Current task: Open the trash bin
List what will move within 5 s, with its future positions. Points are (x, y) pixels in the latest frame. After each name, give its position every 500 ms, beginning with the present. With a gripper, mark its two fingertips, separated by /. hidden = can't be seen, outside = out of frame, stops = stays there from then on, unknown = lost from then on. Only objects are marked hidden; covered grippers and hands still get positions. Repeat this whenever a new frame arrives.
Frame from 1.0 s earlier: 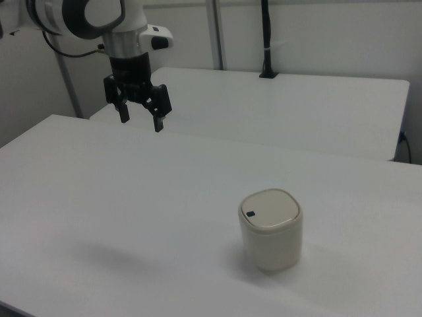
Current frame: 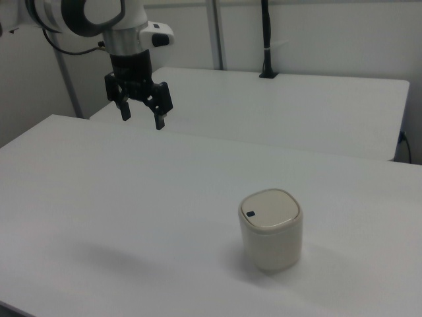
black robot gripper: (127, 119)/(160, 128) (127, 119)/(160, 128) (128, 118)/(161, 128) (129, 118)/(162, 127) (133, 119)/(160, 127) (140, 122)/(156, 127) (147, 125)/(151, 127) (153, 126)/(156, 127) (168, 134)/(170, 135) (198, 156)/(201, 157) (229, 178)/(231, 179)

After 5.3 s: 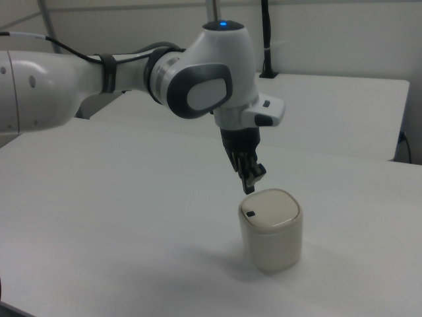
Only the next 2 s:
cream trash bin lid: (271, 207) (271, 207) (277, 199) (283, 191) (287, 186)
black robot gripper: (248, 192)/(251, 193) (251, 204)/(253, 205) (241, 188)/(243, 189) (232, 173)/(234, 174) (225, 162)/(228, 162)

